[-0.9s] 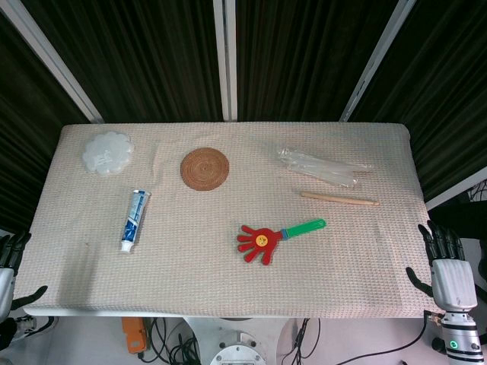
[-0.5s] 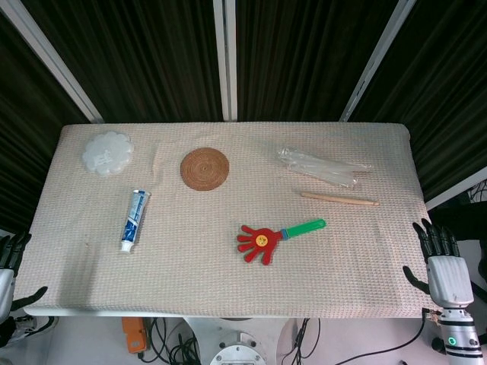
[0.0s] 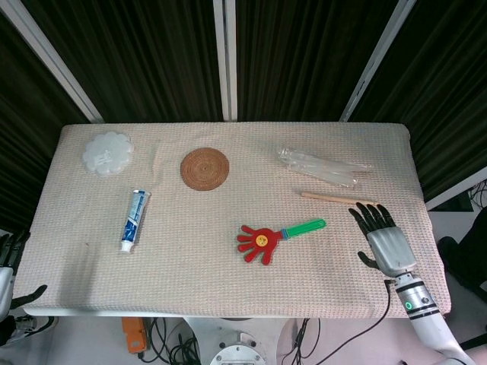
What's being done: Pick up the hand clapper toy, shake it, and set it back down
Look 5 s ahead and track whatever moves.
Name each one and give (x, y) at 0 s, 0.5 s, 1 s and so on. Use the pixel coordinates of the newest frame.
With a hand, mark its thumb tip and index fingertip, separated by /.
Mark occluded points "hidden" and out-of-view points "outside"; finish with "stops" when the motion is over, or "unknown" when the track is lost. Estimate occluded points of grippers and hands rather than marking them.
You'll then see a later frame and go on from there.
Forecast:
red hand clapper toy with green handle: (275, 238) (275, 238) (275, 238) (275, 238) (277, 238) (275, 236) (272, 234) (271, 230) (275, 209) (293, 176) (285, 192)
right robot hand: (359, 253)/(350, 210) (306, 248)/(292, 212) (285, 244)/(272, 215) (282, 242)/(274, 223) (283, 241)/(276, 227) (279, 239)/(275, 227) (274, 238)/(272, 226) (272, 235)/(272, 224) (277, 214)/(279, 202) (299, 191)/(304, 173) (291, 200)/(293, 186)

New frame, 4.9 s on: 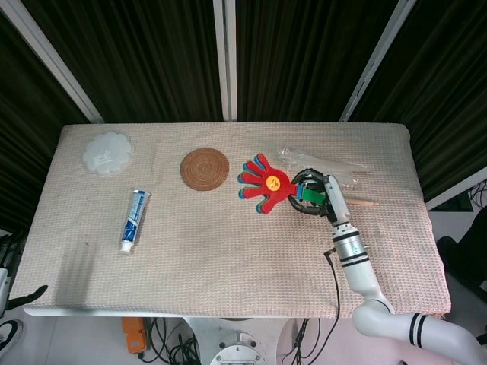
red hand clapper toy with green handle: (283, 188) (293, 209) (283, 186) (283, 194) (286, 202) (293, 190) (298, 173) (288, 196) (272, 216) (265, 223) (266, 230)
right robot hand: (290, 197)/(293, 182) (294, 214)/(292, 201) (289, 195)/(292, 180) (290, 200)/(291, 187) (291, 206)/(290, 194) (296, 199)/(297, 185) (306, 189)/(306, 169) (294, 207)/(293, 190) (275, 221)/(274, 208) (271, 230)/(268, 205) (280, 242)/(272, 193)

